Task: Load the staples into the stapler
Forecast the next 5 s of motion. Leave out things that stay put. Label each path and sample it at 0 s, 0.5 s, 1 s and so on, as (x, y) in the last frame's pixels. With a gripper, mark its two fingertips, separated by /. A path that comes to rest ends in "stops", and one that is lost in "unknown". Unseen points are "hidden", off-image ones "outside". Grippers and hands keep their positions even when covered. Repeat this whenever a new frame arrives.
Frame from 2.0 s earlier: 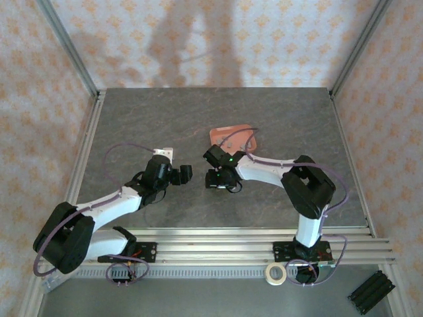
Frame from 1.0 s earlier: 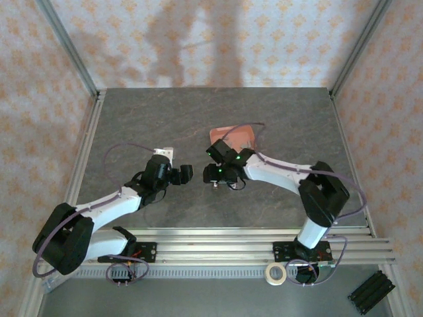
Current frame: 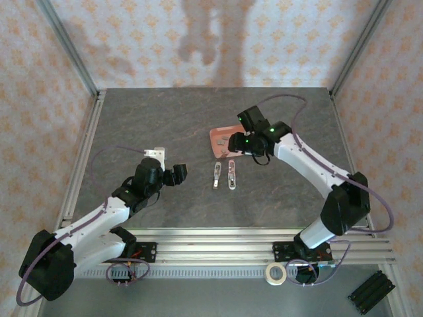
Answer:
pink tray: (233, 141) (233, 141) (233, 141) (236, 140) (246, 146) (258, 155) (270, 163) (274, 167) (274, 168) (275, 169) (276, 175)
small grey staple strip: hidden (229, 145) (229, 145) (232, 144) (241, 149) (253, 156) (265, 164) hidden hidden hidden hidden
robot's right gripper: (233, 147)/(247, 149) (250, 136)/(265, 139) (249, 135)/(263, 136) (252, 142)/(263, 143) (276, 155)/(286, 157) (288, 180)/(300, 183) (286, 171)/(300, 176) (263, 174)/(279, 172) (261, 179)/(274, 177) (259, 179)/(269, 179) (258, 180)/(265, 181)

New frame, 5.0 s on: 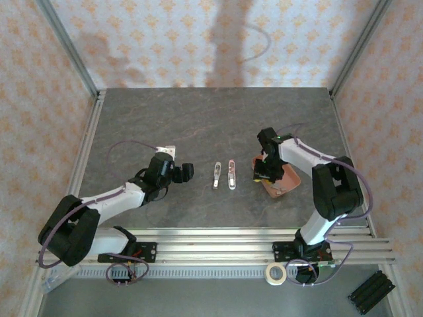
robot's right gripper: (258, 180)/(264, 181) (254, 178)/(261, 181) (266, 171)/(275, 175) (266, 169)/(272, 175) (267, 172)/(272, 178) (269, 172)/(273, 178) (269, 172)/(273, 177) (269, 172)/(274, 178) (267, 173)/(273, 179) stops

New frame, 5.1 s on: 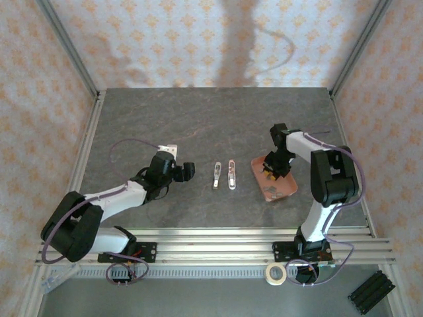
small grey staple strip: (268, 176) (266, 165) (251, 159) (241, 153) (234, 153) (229, 155) (227, 158) (227, 163) stops
robot's left gripper: (173, 164)/(191, 165) (180, 155)/(195, 160) (192, 151)/(202, 163) (198, 152)/(206, 168) (205, 154)/(210, 170) (217, 152)/(221, 168) (222, 154)/(225, 169) (220, 158)/(223, 173) (223, 159)/(225, 174) (230, 165)/(229, 176) (231, 165)/(231, 173)
robot's right gripper: (269, 175)/(272, 177) (265, 161)/(268, 163) (252, 155)/(254, 156) (244, 152)/(247, 154) (238, 150)/(240, 151) (233, 153)/(235, 154) (229, 158)/(231, 159) (231, 162)/(232, 161) stops

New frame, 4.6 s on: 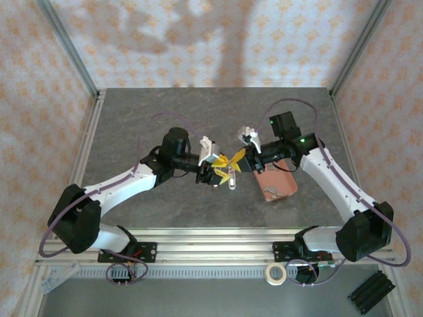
small grey staple strip: (229, 164) (228, 164) (228, 165) (228, 166) hidden hidden hidden hidden hidden (236, 207) (236, 207)
robot's left gripper: (230, 165)/(230, 176) (231, 165)/(231, 173) (231, 166)/(231, 172) (229, 168)/(229, 172) (222, 182)/(222, 186) (220, 202)/(220, 205) (224, 207)/(223, 211) (232, 203)/(231, 208) (235, 200)/(234, 206) (229, 183)/(233, 195) (204, 173)/(216, 180)
robot's right gripper: (232, 165)/(232, 163) (231, 165)/(231, 163) (232, 166)/(232, 164) (232, 169)/(232, 164) (235, 162)/(238, 156) (255, 147)/(262, 149) (259, 148)/(267, 151) (270, 150)/(279, 154) (270, 152)/(279, 156) (265, 154)/(275, 158) (249, 170)/(259, 171)

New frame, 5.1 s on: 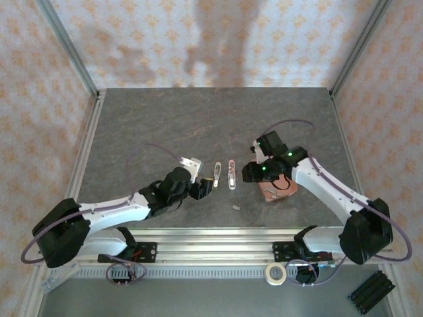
robot's left gripper: (198, 174)/(211, 180) (180, 180)/(196, 181) (166, 182)/(183, 182) (165, 185)/(183, 185) (166, 185)/(184, 186) (167, 185)/(184, 186) (170, 184)/(187, 184) (175, 185)/(193, 185) (176, 183)/(194, 183) (176, 182)/(193, 182) (177, 180)/(195, 179)
robot's right gripper: (245, 177)/(256, 177) (236, 196)/(246, 191) (231, 206)/(238, 200) (233, 208)/(238, 203) (233, 207)/(236, 204) (234, 207)/(236, 205) (234, 195)/(237, 194) (233, 179)/(236, 179) (232, 177)/(235, 177) stops

